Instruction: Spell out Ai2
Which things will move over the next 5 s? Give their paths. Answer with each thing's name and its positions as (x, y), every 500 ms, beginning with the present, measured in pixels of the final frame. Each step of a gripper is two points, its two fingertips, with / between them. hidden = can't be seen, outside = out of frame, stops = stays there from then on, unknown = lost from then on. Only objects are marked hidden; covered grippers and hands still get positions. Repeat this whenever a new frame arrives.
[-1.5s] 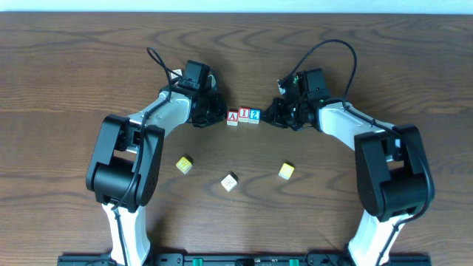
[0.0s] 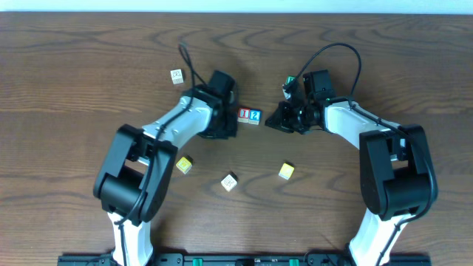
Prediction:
robot's left gripper: (226, 134)/(227, 134) (232, 128)/(232, 129) (231, 126)/(232, 126) (232, 124)/(232, 124) (214, 114)/(214, 114) (183, 149)/(184, 149) (156, 164)/(197, 171) (153, 167)/(193, 174) (106, 163)/(148, 159) (111, 178)/(148, 172) (114, 180)/(150, 174)
robot's right gripper: (267, 123)/(267, 123) (267, 125)/(267, 125) (267, 125)/(267, 125) (267, 126)/(267, 126) (284, 130)/(284, 130) (338, 160)/(338, 160) (332, 199)/(374, 189) stops

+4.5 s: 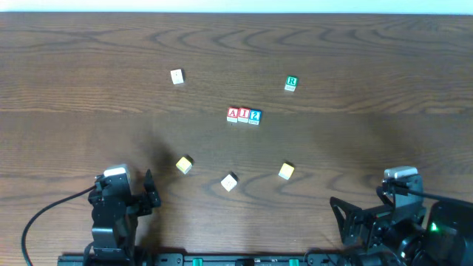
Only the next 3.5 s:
robot's right gripper: (332, 199)/(374, 189) (332, 199)/(374, 189) (332, 199)/(374, 189) (334, 197)/(378, 187) (339, 191)/(386, 174) (327, 196)/(366, 184) (323, 197)/(361, 187) (323, 196)/(361, 187)

